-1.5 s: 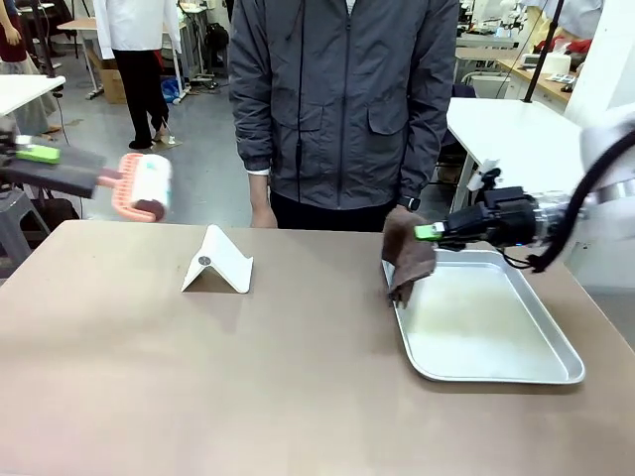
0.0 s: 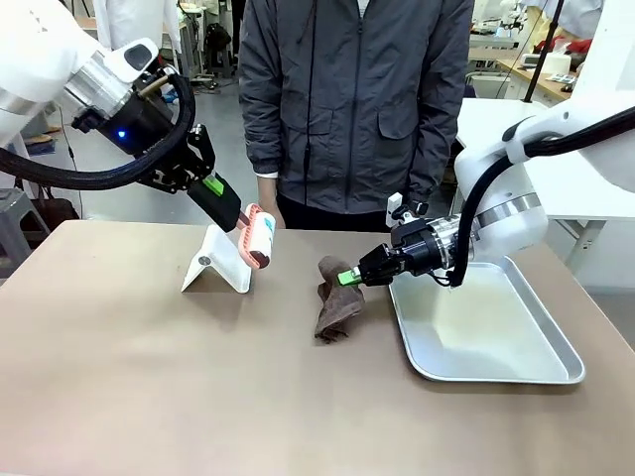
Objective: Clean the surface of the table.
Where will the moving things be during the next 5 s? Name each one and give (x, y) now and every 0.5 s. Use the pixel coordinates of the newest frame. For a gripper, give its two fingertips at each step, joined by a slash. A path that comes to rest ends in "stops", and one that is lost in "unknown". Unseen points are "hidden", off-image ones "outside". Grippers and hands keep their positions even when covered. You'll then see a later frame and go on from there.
lint roller with black handle: (235, 221) (234, 227) (233, 233) (232, 239) (231, 249) (230, 251) (230, 251) (227, 251) stops
robot's left gripper: (223, 193)/(213, 199) (221, 202)/(212, 208) (221, 208)/(211, 213) (225, 211)/(215, 215) (226, 220)/(216, 224) (224, 223)/(214, 227) (228, 221)/(209, 229) (229, 218)/(200, 230) (214, 204)/(173, 223) (181, 186)/(144, 215) (120, 196)/(101, 241)
robot's right gripper: (340, 283)/(339, 281) (337, 289)/(336, 288) (333, 287)/(331, 285) (341, 282)/(339, 281) (338, 284)/(336, 283) (338, 285)/(335, 284) (341, 287)/(333, 284) (347, 288)/(329, 280) (355, 287)/(328, 274) (364, 268)/(339, 248) (394, 253)/(385, 223)

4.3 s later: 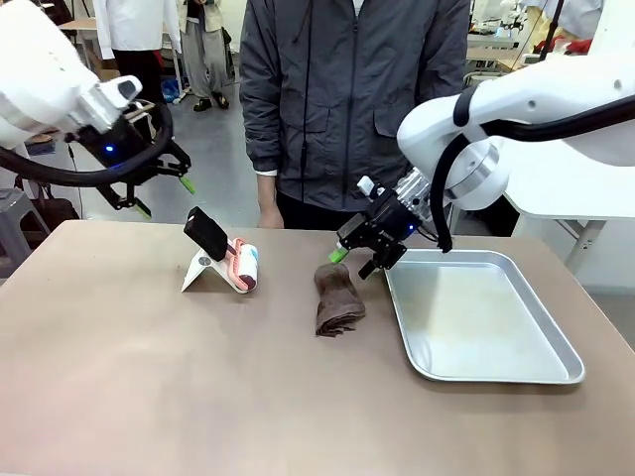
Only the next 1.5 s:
robot's left gripper: (195, 194)/(154, 216) (146, 190)/(120, 230) (93, 186)/(90, 236) (97, 224)/(98, 270)
robot's right gripper: (360, 279)/(332, 263) (376, 255)/(360, 228) (427, 262)/(424, 230) (459, 258)/(461, 223)

